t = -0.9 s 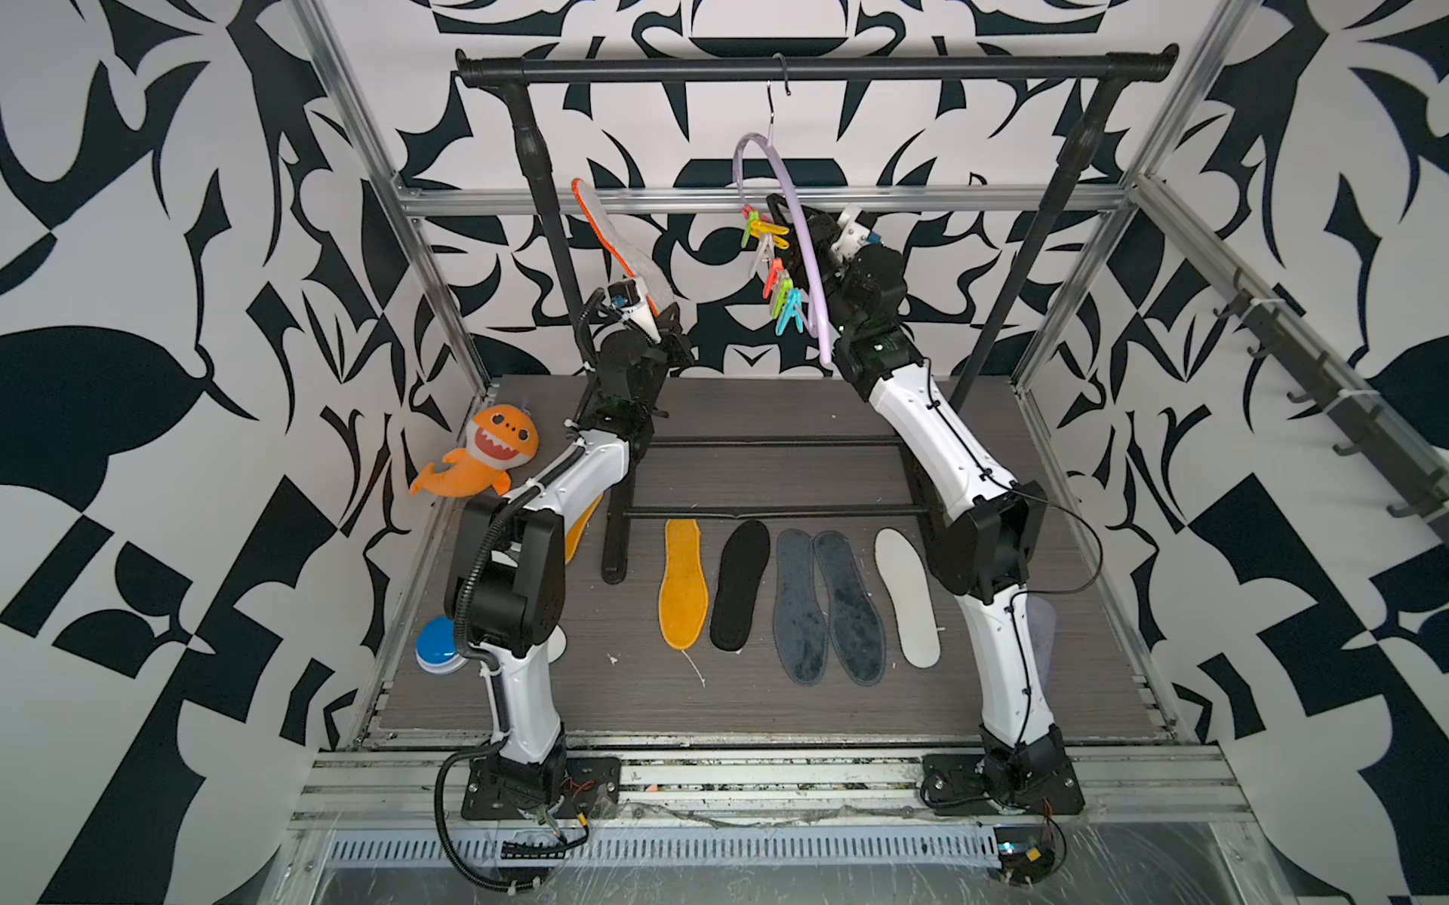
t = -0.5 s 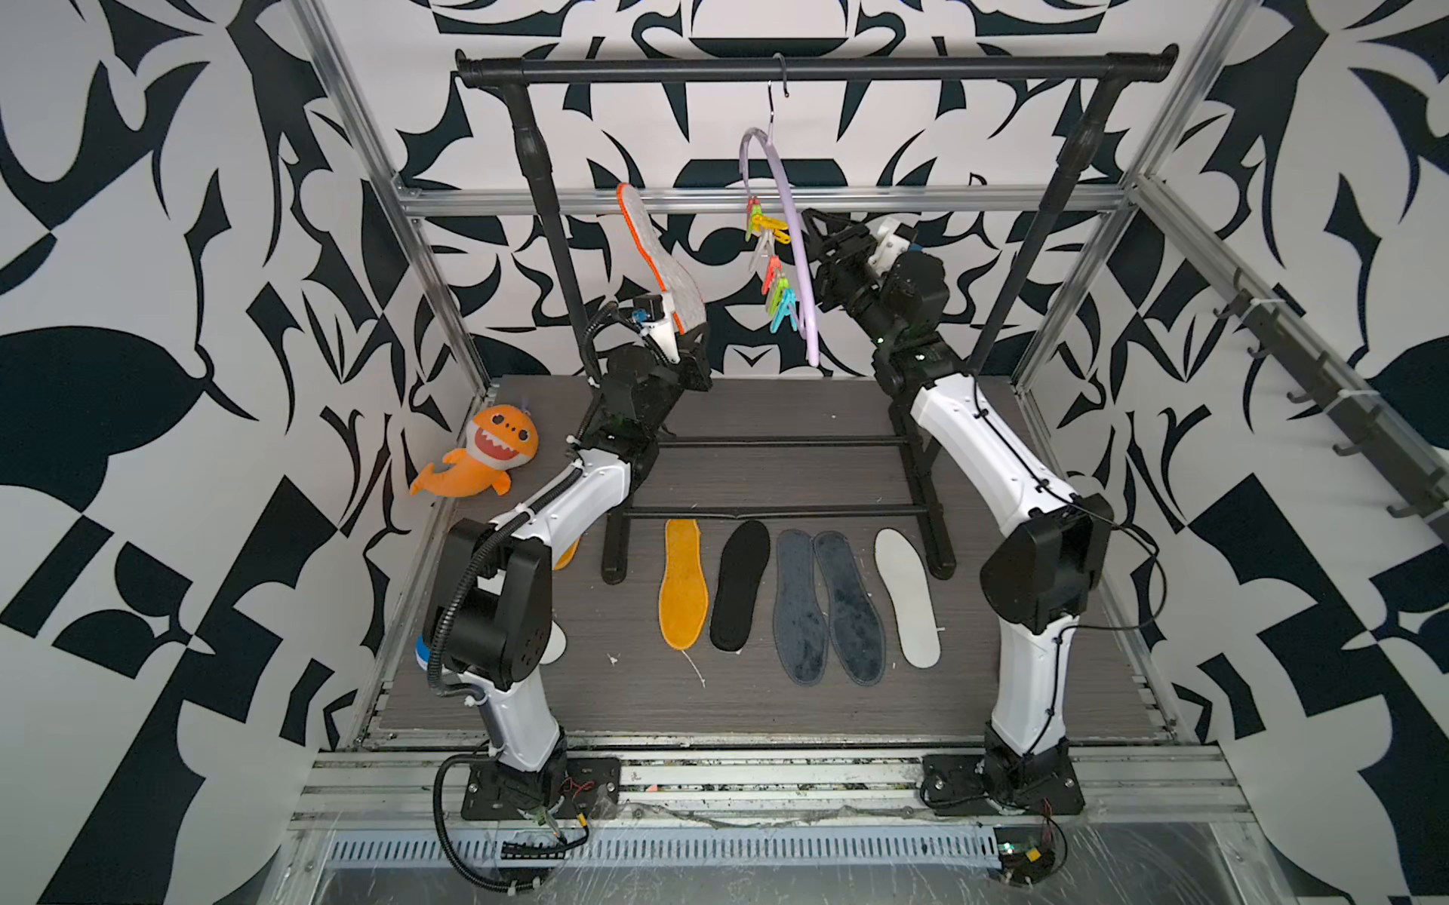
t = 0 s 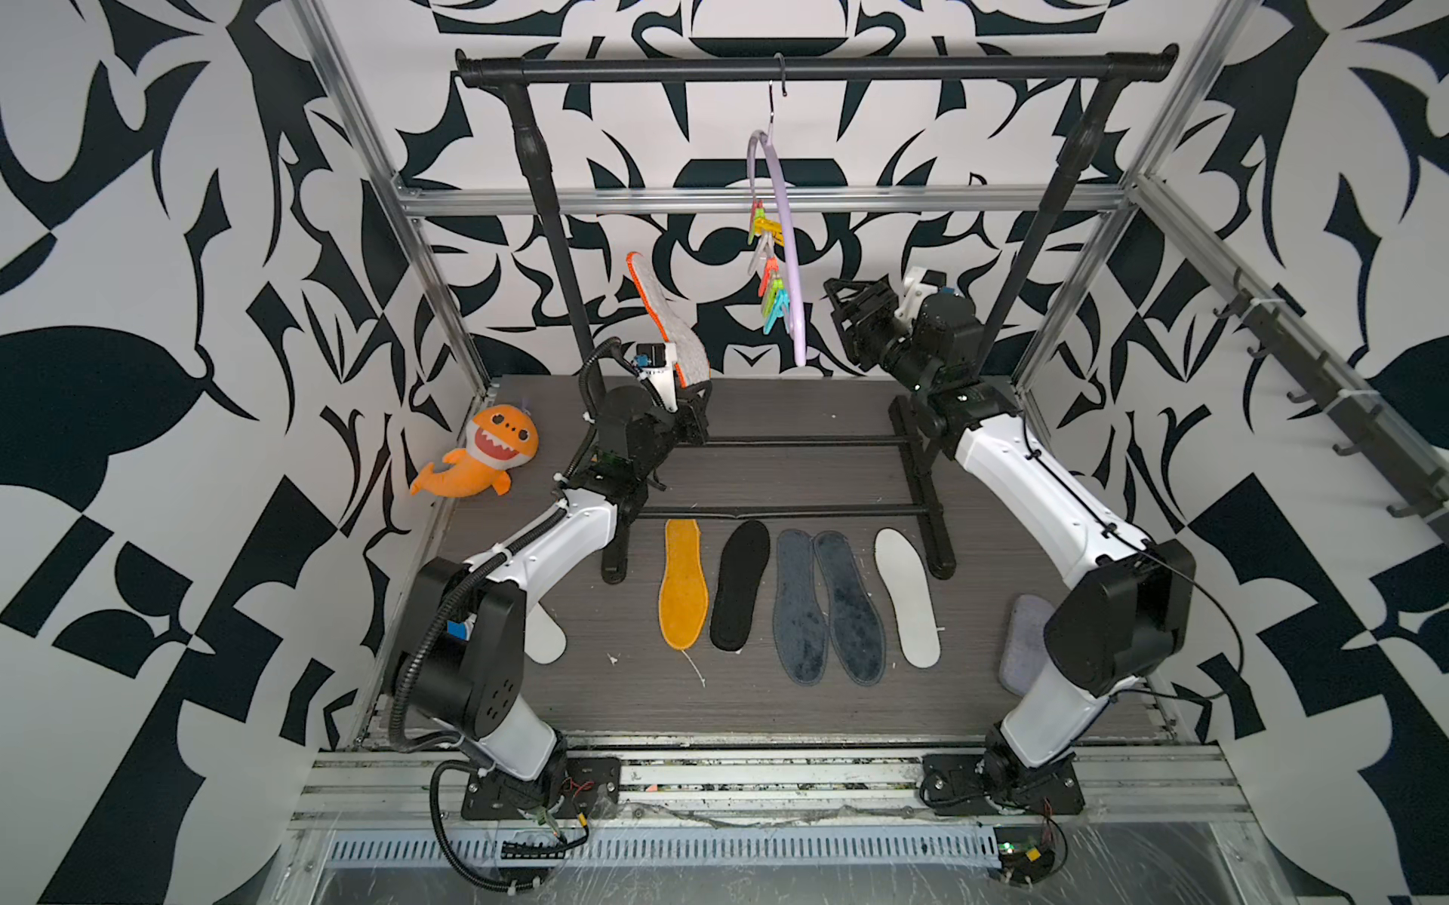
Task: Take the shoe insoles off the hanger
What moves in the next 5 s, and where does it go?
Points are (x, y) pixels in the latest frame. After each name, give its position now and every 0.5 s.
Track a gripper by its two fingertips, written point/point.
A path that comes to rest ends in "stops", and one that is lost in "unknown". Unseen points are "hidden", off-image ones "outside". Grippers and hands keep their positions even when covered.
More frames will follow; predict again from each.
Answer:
white insole with orange edge: (668, 326) (681, 391) (687, 448) (699, 495) (716, 533) (732, 566) (772, 559) (783, 545) (819, 546) (923, 535) (997, 511)
left gripper: (695, 391)/(711, 385) (700, 452)/(716, 448) (702, 512)/(718, 508) (711, 561)/(726, 557) (727, 599)/(734, 599) (744, 631)/(738, 640) (783, 622)/(774, 631) (797, 606)/(786, 618) (788, 608)/(780, 621) (762, 592)/(759, 610) (785, 591)/(778, 607)
right gripper: (829, 283)/(831, 301) (831, 360)/(838, 376) (834, 425)/(841, 441) (848, 469)/(855, 486) (848, 500)/(857, 518) (838, 525)/(852, 544) (799, 525)/(813, 541) (783, 518)/(795, 529) (820, 524)/(832, 533) (928, 514)/(940, 523) (1003, 492)/(1014, 502)

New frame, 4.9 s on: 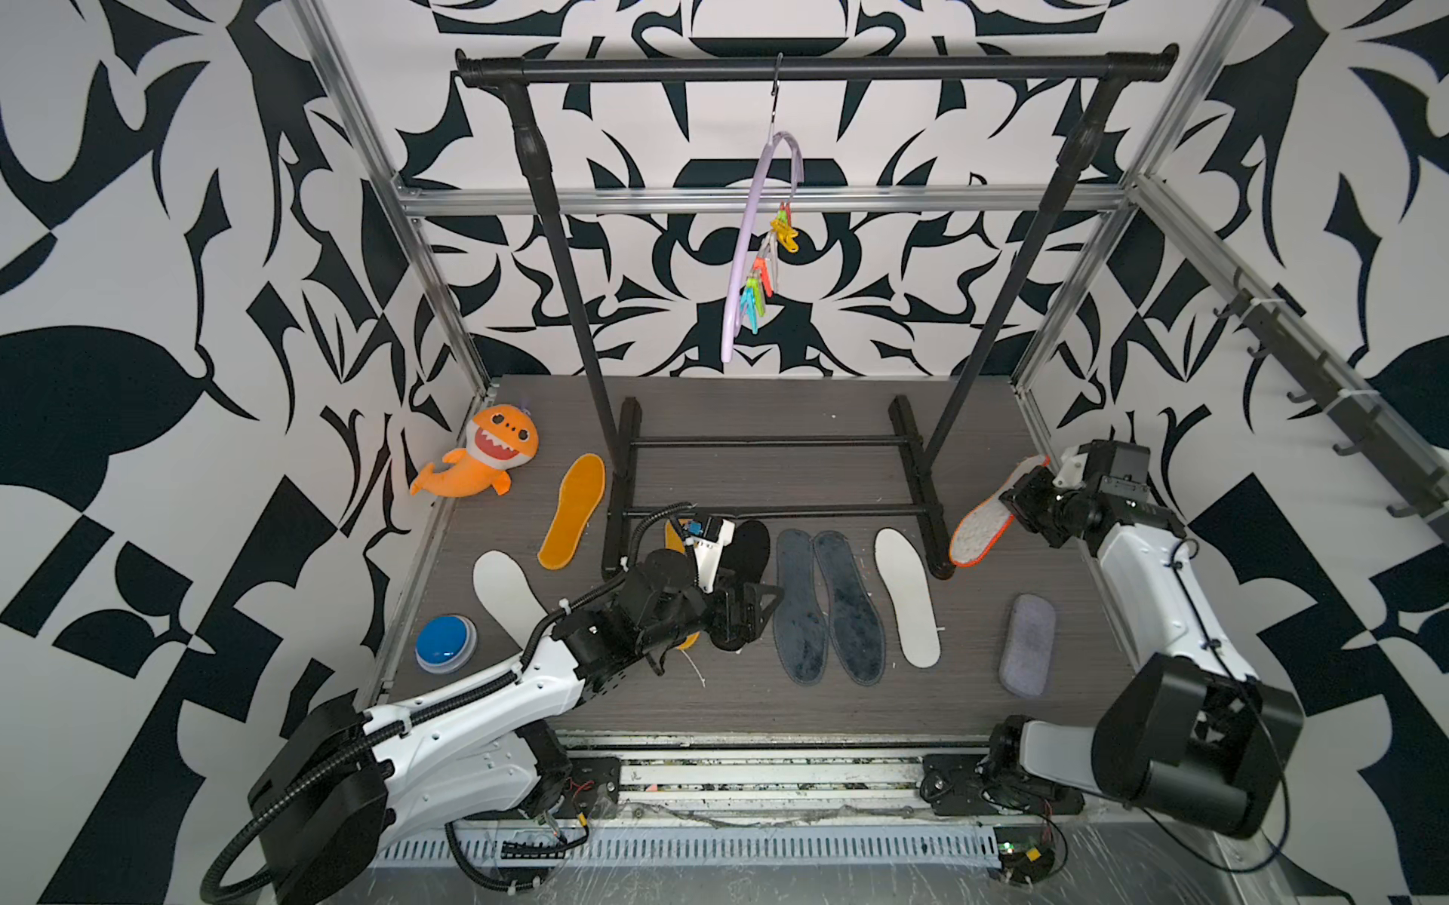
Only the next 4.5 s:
left gripper: (781, 591)/(774, 606) (799, 591)/(790, 609) (792, 586)/(783, 604) (757, 565)/(747, 591) (685, 537)/(691, 562) (604, 506)/(629, 529) (539, 485)/(582, 506) (543, 493)/(597, 520) (547, 488)/(606, 520) (543, 480)/(605, 516)
right gripper: (1003, 495)/(1014, 505) (1003, 480)/(1012, 491) (989, 498)/(996, 507) (1006, 471)/(1006, 484) (993, 481)/(999, 491) (972, 501)/(989, 506) (949, 519)/(975, 521) (925, 526)/(956, 526) (916, 520)/(950, 520) (915, 520)/(949, 520)

